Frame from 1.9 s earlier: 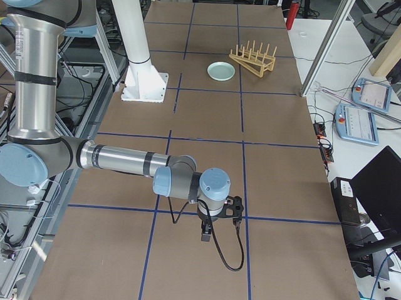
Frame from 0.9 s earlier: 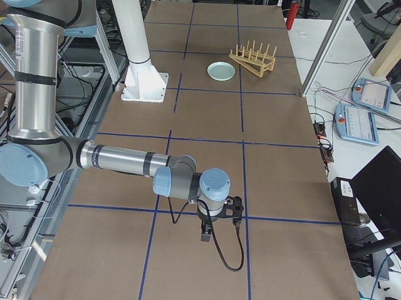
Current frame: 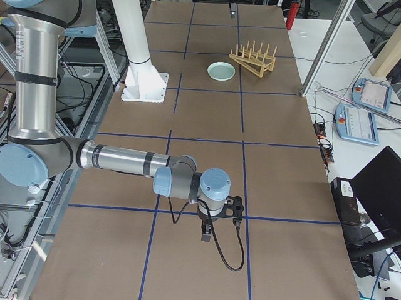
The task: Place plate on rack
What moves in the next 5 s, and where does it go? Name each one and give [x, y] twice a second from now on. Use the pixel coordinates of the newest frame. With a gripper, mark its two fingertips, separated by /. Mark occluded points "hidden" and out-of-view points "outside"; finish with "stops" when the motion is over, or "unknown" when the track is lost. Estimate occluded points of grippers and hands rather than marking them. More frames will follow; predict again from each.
pale green plate: [221, 71] [221, 71] [221, 71] [221, 71] [221, 71] [221, 71] [221, 71] [230, 59] [240, 44] [256, 31] [271, 24]
robot's left gripper: [230, 17]/[231, 22] [223, 45]/[225, 52] [218, 61]/[219, 69] [221, 71]/[222, 80] [222, 74]/[222, 82] [222, 76]/[222, 84] [222, 80]/[222, 83] [226, 75]/[226, 75] [244, 47]/[244, 47] [266, 20]/[266, 20] [278, 14]/[278, 14]

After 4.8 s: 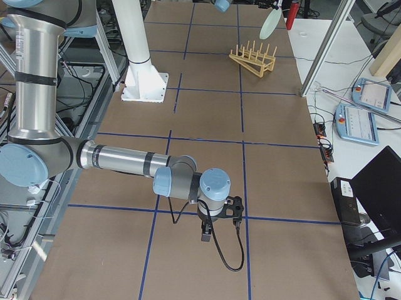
pale green plate: [271, 23] [272, 27] [272, 31] [270, 36] [269, 40] [268, 43] [267, 46] [266, 49] stops
robot's left gripper: [276, 13]/[277, 13] [278, 18]/[279, 18] [277, 22]/[277, 21] [274, 27]/[274, 27] [273, 32]/[273, 31] [272, 36]/[272, 36] [270, 40]/[270, 40] [269, 42]/[270, 42] [268, 40]/[273, 34] [258, 29]/[263, 27] [249, 10]/[249, 15]

